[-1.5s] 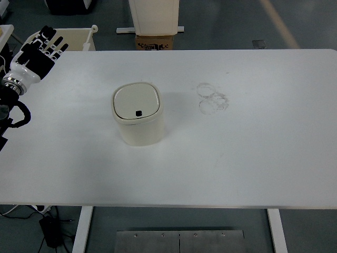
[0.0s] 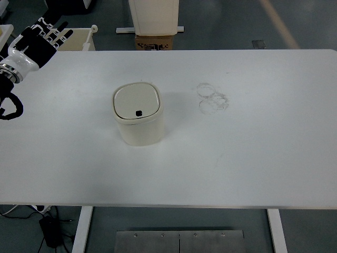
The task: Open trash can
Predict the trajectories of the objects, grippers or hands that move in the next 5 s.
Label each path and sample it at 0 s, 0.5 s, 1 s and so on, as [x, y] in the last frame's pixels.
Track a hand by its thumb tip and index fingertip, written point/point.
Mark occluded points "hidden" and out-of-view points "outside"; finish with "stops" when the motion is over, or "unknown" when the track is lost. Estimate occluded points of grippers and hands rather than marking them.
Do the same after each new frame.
black and white robot hand: [37, 30]/[56, 9] [57, 34]/[71, 6] [77, 38]/[85, 4] [90, 56]/[102, 16] [98, 82]/[120, 39] [106, 104]/[133, 60] [111, 120]/[140, 79] [121, 134]/[151, 95] [128, 139]/[159, 101] [131, 143]/[161, 104] [137, 111]/[167, 67]

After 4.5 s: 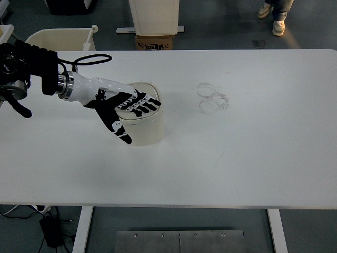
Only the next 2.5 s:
small cream trash can: [138, 113] [137, 107] stops
black and white robot hand: [131, 143]/[161, 104] [137, 110]/[167, 67] outside outside [26, 20]/[41, 11] [47, 56]/[56, 38]

